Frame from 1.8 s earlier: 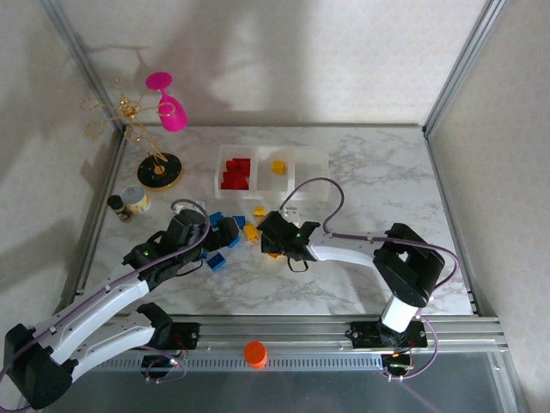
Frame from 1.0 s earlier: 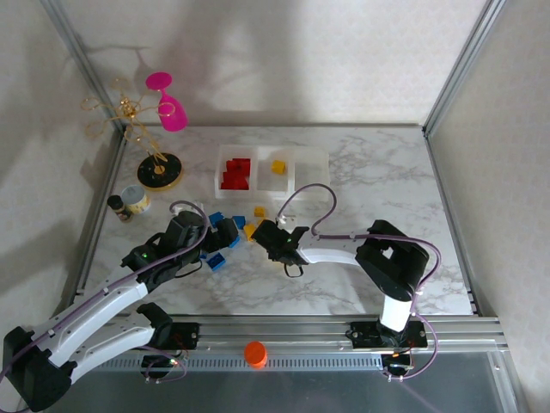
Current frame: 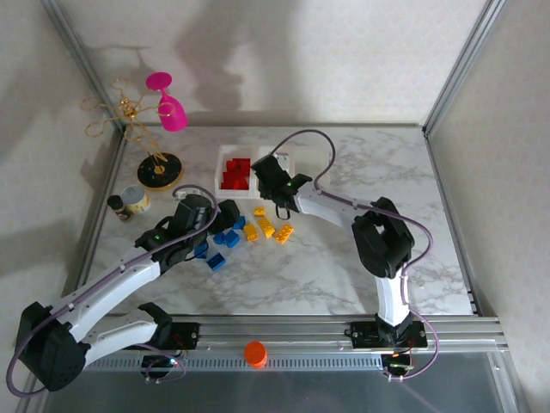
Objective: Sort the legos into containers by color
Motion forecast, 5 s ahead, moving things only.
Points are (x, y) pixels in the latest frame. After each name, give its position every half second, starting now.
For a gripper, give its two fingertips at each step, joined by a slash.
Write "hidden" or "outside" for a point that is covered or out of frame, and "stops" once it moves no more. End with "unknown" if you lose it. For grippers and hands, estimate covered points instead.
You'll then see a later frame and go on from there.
long yellow lego brick: (284, 233) (284, 233) (284, 233) (284, 233) hidden hidden hidden hidden hidden hidden (267, 166)
robot's left gripper: (204, 218)/(231, 206) (197, 213)/(224, 200) (196, 211)/(221, 197) (201, 227)/(227, 215) (203, 232)/(229, 219) (204, 233)/(229, 220) (205, 233)/(230, 220) (204, 232)/(230, 220) (207, 225)/(234, 213) (208, 213)/(235, 201) (206, 211)/(232, 198)
robot's right gripper: (269, 184)/(278, 185) (265, 167)/(276, 167) (266, 176)/(282, 176) (276, 229)/(297, 229) (274, 236)/(296, 238) (283, 236)/(300, 238) (287, 237)/(297, 237) (285, 232)/(294, 232) (277, 189)/(287, 189) (267, 168)/(279, 168) (266, 177)/(282, 176)

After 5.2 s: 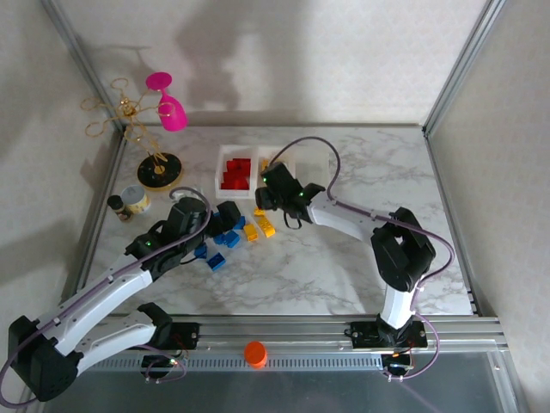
long yellow lego brick: (266, 227) hidden hidden hidden hidden hidden hidden hidden (275, 164) stops
robot's left gripper: (207, 220)/(233, 208) (204, 234)/(230, 221) (203, 235)/(228, 221) (203, 235)/(229, 222) (208, 225)/(234, 213) (213, 208)/(240, 195) (212, 205)/(239, 193) (202, 211)/(229, 199) (197, 225)/(223, 212) stops
robot's right gripper: (263, 197)/(280, 194) (263, 238)/(283, 233) (265, 237)/(280, 232) (264, 234)/(273, 230) (275, 202)/(283, 200) (270, 168)/(278, 167) (268, 162)/(281, 160) (255, 195)/(271, 192) (254, 214)/(272, 213) (255, 211)/(266, 211) (262, 210)/(270, 209)

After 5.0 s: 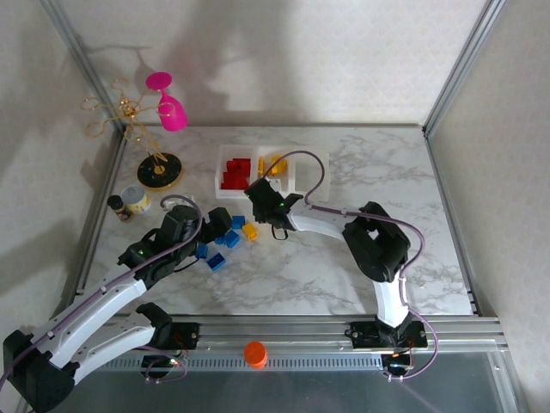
robot's left gripper: (197, 227)/(224, 214) (206, 220)/(233, 208) (212, 214)/(239, 201) (209, 212)/(235, 199) (197, 224)/(223, 211) (193, 230)/(219, 216) (192, 230)/(218, 216) (199, 225)/(225, 211) (209, 215)/(234, 201) (208, 211)/(235, 198) (195, 218)/(221, 204)
robot's right gripper: (262, 209)/(270, 209) (268, 185)/(276, 185) (268, 172)/(280, 171) (263, 181)/(279, 179) (247, 229)/(266, 224) (247, 238)/(264, 233) (250, 235)/(258, 231) (261, 204)/(270, 202) (267, 172)/(276, 171) (265, 172)/(280, 170) (248, 209)/(267, 205)

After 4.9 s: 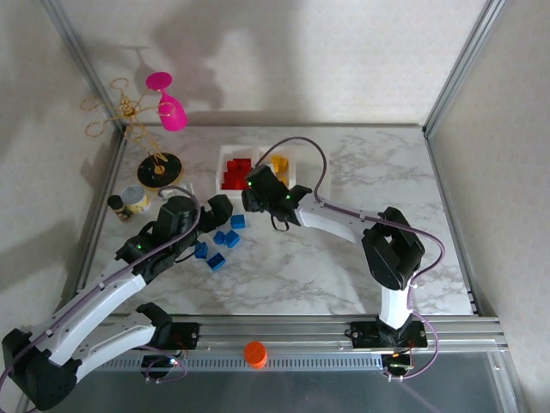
blue lego brick: (238, 222) hidden hidden hidden hidden hidden hidden (313, 171) stops
robot's left gripper: (199, 213)/(225, 200) (187, 227)/(213, 213) (184, 229)/(210, 214) (184, 229)/(210, 214) (190, 230)/(216, 215) (211, 224)/(237, 212) (221, 215)/(247, 204) (222, 214)/(248, 203) (207, 211)/(234, 199) (188, 228)/(215, 214) (181, 235)/(207, 220)
robot's right gripper: (249, 197)/(267, 194) (234, 227)/(254, 224) (228, 223)/(249, 221) (234, 222)/(246, 220) (259, 210)/(270, 209) (308, 178)/(320, 179) (304, 160)/(316, 162) (303, 159)/(317, 160) (283, 163)/(300, 164) (246, 225)/(265, 218) (227, 246)/(245, 233)

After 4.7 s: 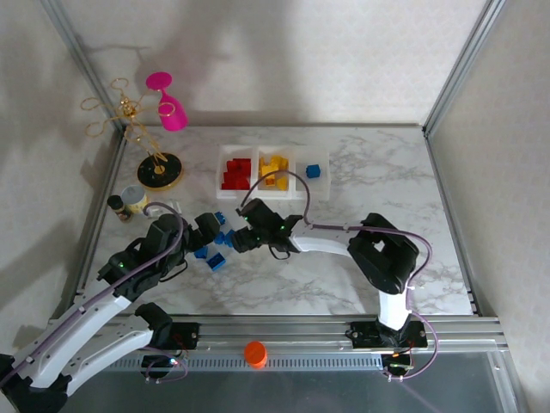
robot's left gripper: (184, 233)/(211, 219) (180, 235)/(207, 220) (181, 236)/(208, 221) (186, 233)/(213, 219) (204, 224)/(230, 211) (216, 212)/(243, 200) (217, 210)/(245, 199) (217, 208)/(245, 197) (209, 206)/(237, 195) (181, 219)/(210, 205) (170, 232)/(198, 215)
robot's right gripper: (237, 240)/(256, 229) (225, 242)/(241, 230) (228, 241)/(239, 233) (241, 232)/(251, 227) (293, 189)/(305, 188) (308, 161)/(319, 162) (309, 158)/(321, 159) (308, 158)/(322, 159) (294, 147)/(312, 148) (242, 199)/(264, 195) (209, 221)/(232, 212)

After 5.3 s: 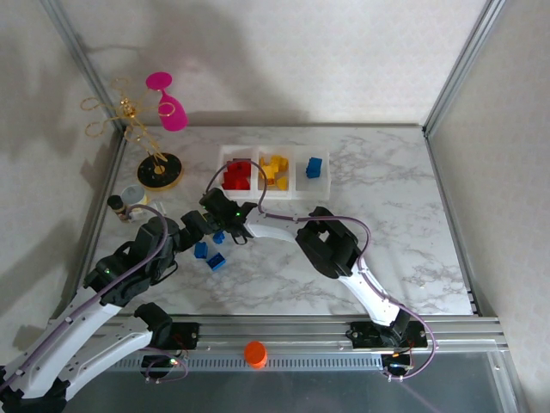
robot's left gripper: (170, 233)/(197, 216) (170, 233)/(197, 216) (178, 231)/(205, 215) (205, 222)/(232, 209) (219, 212)/(246, 200) (220, 212)/(247, 201) (214, 207)/(242, 196) (188, 218)/(217, 205) (166, 239)/(193, 222) (157, 246)/(184, 226) (157, 246)/(184, 226)
robot's right gripper: (207, 221)/(227, 213) (213, 220)/(224, 215) (231, 197)/(243, 194) (298, 164)/(310, 165) (311, 156)/(323, 157) (310, 153)/(324, 154) (302, 148)/(322, 149) (255, 203)/(278, 198) (222, 256)/(245, 244) (204, 264)/(227, 250) (208, 267)/(223, 257)

